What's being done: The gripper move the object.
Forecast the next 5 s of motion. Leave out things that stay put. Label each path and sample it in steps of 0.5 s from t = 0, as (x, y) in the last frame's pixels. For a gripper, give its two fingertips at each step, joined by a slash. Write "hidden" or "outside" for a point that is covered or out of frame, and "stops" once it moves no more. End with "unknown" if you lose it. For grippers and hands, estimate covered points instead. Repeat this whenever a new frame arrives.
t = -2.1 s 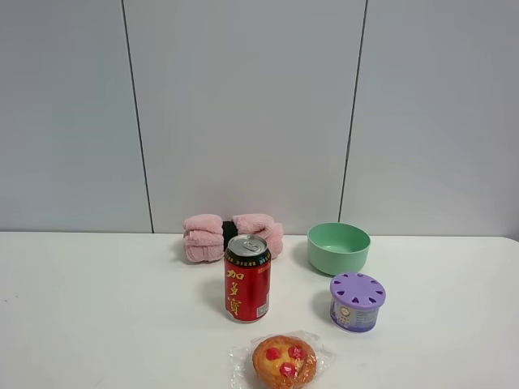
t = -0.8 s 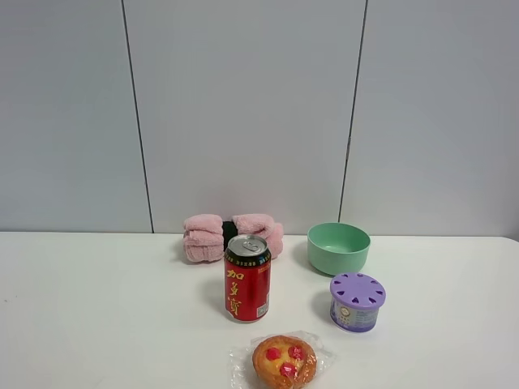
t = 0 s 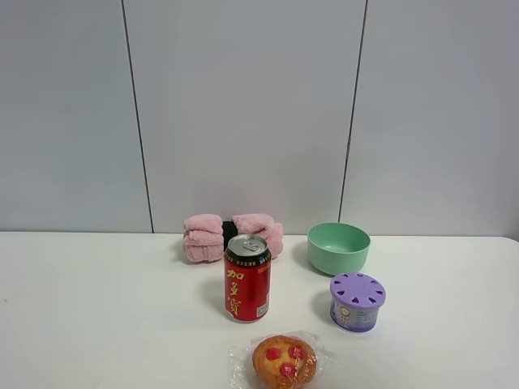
green bowl: (338, 249) (338, 249) (338, 249) (338, 249) (338, 249) (338, 249) (338, 249) (338, 249) (338, 249) (342, 238) (342, 204)
black gripper: outside outside (367, 130)/(416, 119) (343, 170)/(389, 151) (327, 217)/(370, 193) (319, 254)/(362, 228) (306, 257)/(348, 234) (301, 271)/(338, 251) (308, 275)/(331, 260) (313, 260)/(320, 254) (312, 223)/(319, 218)

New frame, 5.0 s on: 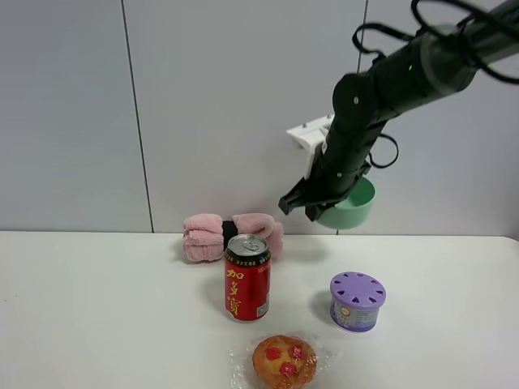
green bowl: (342, 201) (234, 114) (152, 218) (143, 276) (154, 291) (161, 292) stops
black gripper: (312, 220)/(319, 215) (198, 139)/(206, 133) (134, 260)/(141, 251) (140, 317)/(144, 308) (145, 331)/(153, 319) (145, 298)/(168, 274) (158, 169)/(196, 134) (257, 83)/(308, 50) (393, 132)/(457, 108) outside outside

